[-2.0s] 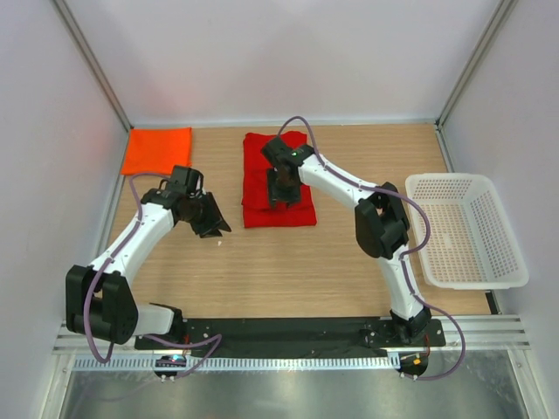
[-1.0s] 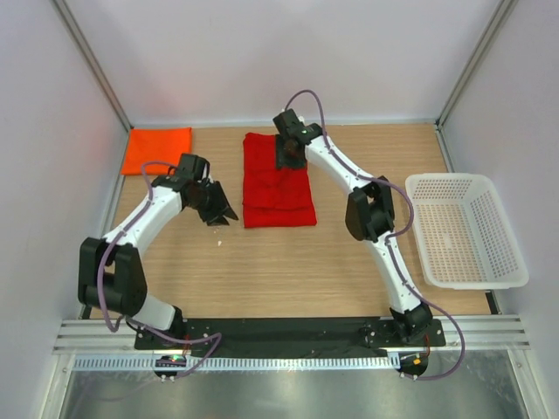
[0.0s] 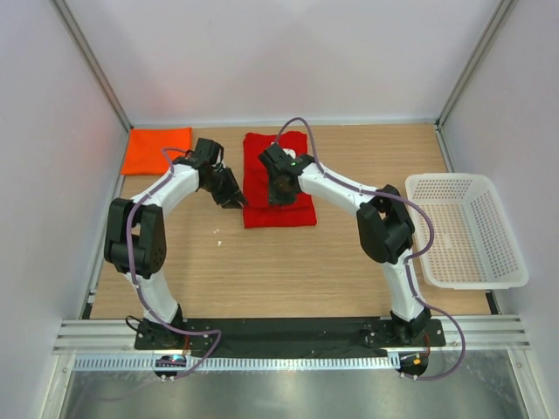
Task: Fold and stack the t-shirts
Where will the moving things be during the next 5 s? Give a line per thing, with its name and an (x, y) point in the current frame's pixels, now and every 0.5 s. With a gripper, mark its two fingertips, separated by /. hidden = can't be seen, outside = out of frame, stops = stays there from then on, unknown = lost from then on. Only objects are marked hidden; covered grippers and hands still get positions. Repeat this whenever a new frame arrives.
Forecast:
red t-shirt: (278, 180) (278, 180) (278, 180) (278, 180) (278, 165) (277, 164) (278, 164) (278, 171) (278, 195) (279, 208) (279, 208)
robot's left gripper: (243, 206)/(247, 203) (243, 206)/(248, 203) (244, 207)/(248, 203) (243, 208)/(248, 205) (242, 209)/(247, 206) (246, 194)/(252, 190) (264, 192)/(269, 189) (258, 205)/(263, 202) (255, 246)/(261, 243) (262, 222)/(267, 218) (244, 182)/(250, 178)
robot's right gripper: (273, 205)/(279, 205) (273, 205)/(278, 205) (274, 208)/(279, 208) (278, 208)/(282, 208) (273, 172)/(281, 172) (272, 143)/(282, 144) (292, 167)/(304, 167) (299, 197)/(303, 197) (312, 240)/(317, 240) (311, 226)/(319, 226) (299, 214)/(306, 214)

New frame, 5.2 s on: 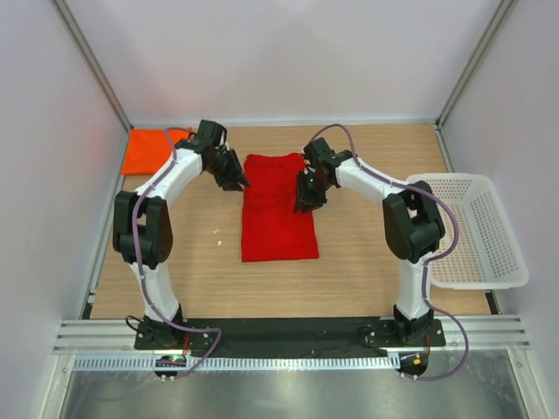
robot's left gripper: (244, 190)/(250, 186) (262, 209)/(266, 206) (261, 205)/(265, 202) (256, 210)/(261, 206) (249, 236)/(253, 234) (263, 240)/(267, 237) (252, 256)/(257, 253) (253, 204)/(256, 201) (249, 209)/(253, 206) (247, 204)/(252, 201) (241, 227)/(246, 224)
robot's right gripper: (295, 211)/(301, 212) (291, 206)/(291, 206) (307, 200)/(307, 201) (296, 210)/(298, 211) (300, 252)/(300, 252) (291, 248)/(291, 248) (309, 262)/(309, 262) (288, 208)/(288, 208) (309, 206)/(309, 206) (288, 214)/(288, 214) (314, 228)/(314, 228)

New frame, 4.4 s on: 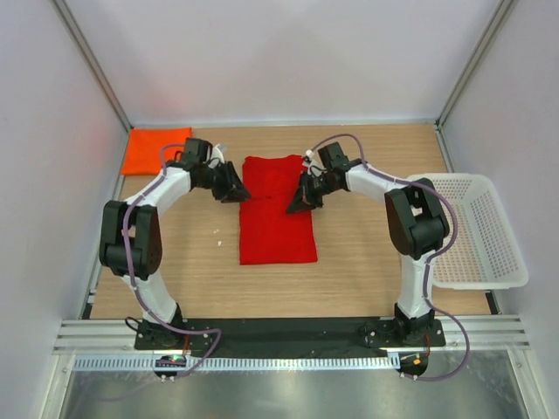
red t-shirt: (277, 211) (276, 211) (275, 211) (273, 211) (273, 211) (273, 211) (273, 211) (274, 215) (275, 229) (278, 247) (277, 241)
robot's left gripper: (247, 200)/(251, 197) (243, 227)/(247, 224) (223, 237)/(235, 231) (226, 248)/(238, 242) (235, 251)/(246, 245) (245, 250)/(246, 250) (245, 250)/(246, 250) (243, 252)/(244, 251) (243, 266)/(244, 266) (243, 277)/(244, 277) (246, 248)/(246, 248)
robot's right gripper: (289, 212)/(289, 212) (312, 227)/(312, 227) (313, 239)/(320, 240) (304, 249)/(314, 251) (304, 249)/(313, 251) (299, 246)/(312, 251) (295, 245)/(303, 249) (304, 250)/(304, 250) (312, 267)/(312, 267) (320, 277)/(320, 277) (314, 251)/(314, 251)

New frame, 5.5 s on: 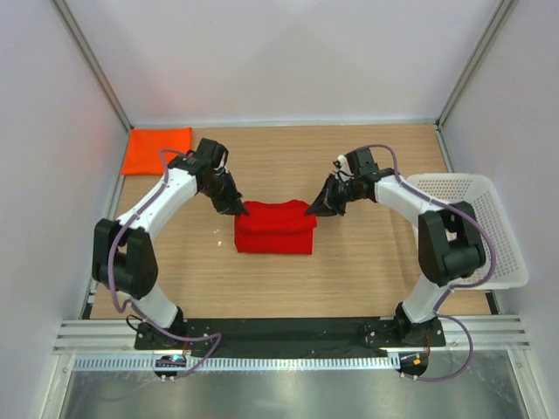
red t-shirt: (274, 227) (274, 225) (275, 223) (275, 219) (275, 215) (275, 213) stops
robot's left gripper: (246, 214)/(247, 213) (248, 206)/(250, 205) (237, 197)/(248, 190) (223, 222)/(235, 216) (219, 228)/(232, 221) (222, 231)/(234, 224) (228, 225)/(240, 218) (246, 214)/(253, 209) (240, 212)/(252, 205) (231, 185)/(243, 178) (236, 194)/(246, 188)
robot's right gripper: (307, 214)/(307, 214) (303, 205)/(303, 205) (310, 206)/(321, 212) (265, 234)/(280, 234) (266, 215)/(280, 216) (269, 206)/(283, 207) (271, 163)/(287, 164) (290, 205)/(299, 205) (297, 197)/(313, 199) (290, 180)/(306, 182) (291, 183)/(303, 185)

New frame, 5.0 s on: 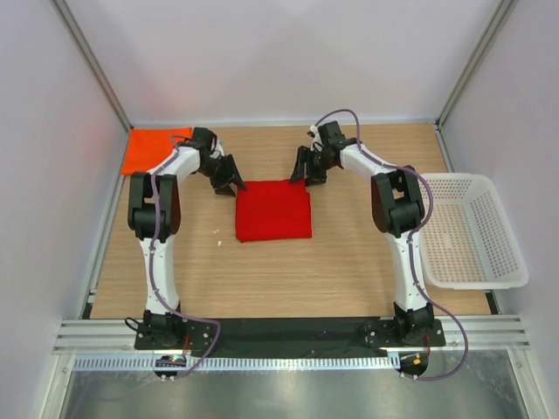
red t-shirt: (273, 210) (274, 211) (278, 213) (284, 213) (290, 213) (294, 213) (294, 213) (289, 217) (289, 218) (286, 225) (285, 226)
robot's left gripper: (237, 194)/(246, 188) (243, 190)/(245, 189) (241, 193)/(247, 189) (244, 204)/(254, 198) (243, 215)/(252, 211) (246, 202)/(254, 198) (261, 216)/(266, 214) (256, 225)/(261, 222) (259, 222)/(265, 220) (259, 247)/(267, 244) (234, 220)/(253, 212)
robot's right gripper: (290, 183)/(303, 186) (296, 183)/(296, 183) (307, 191)/(307, 191) (314, 198)/(314, 198) (322, 198)/(327, 199) (321, 193)/(332, 193) (305, 238)/(305, 238) (310, 231)/(310, 231) (320, 214)/(320, 214) (325, 214)/(325, 214) (333, 209)/(344, 211)

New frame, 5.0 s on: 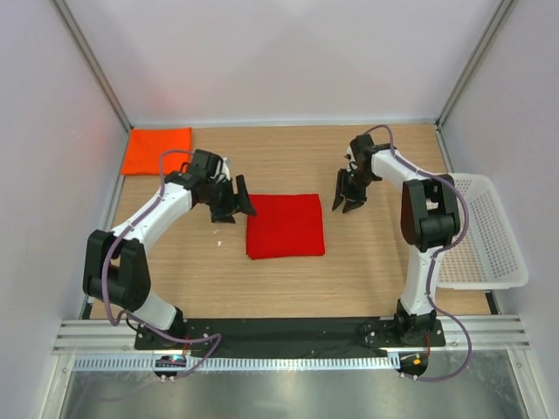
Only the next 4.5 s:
red t-shirt: (285, 226) (285, 226) (285, 226) (285, 226) (285, 226) (288, 220) (291, 217) (293, 216) stops
robot's left gripper: (236, 221)/(256, 213) (205, 215)/(220, 203) (199, 232)/(211, 216) (196, 236)/(206, 219) (198, 236)/(208, 218) (213, 235)/(221, 213) (240, 226)/(248, 202) (256, 227)/(264, 202) (263, 220)/(270, 198) (267, 215)/(272, 203)
robot's right gripper: (333, 209)/(342, 211) (284, 232)/(307, 216) (274, 270)/(280, 241) (258, 267)/(260, 243) (257, 252)/(257, 247) (260, 239)/(260, 235) (266, 229)/(267, 226) stops

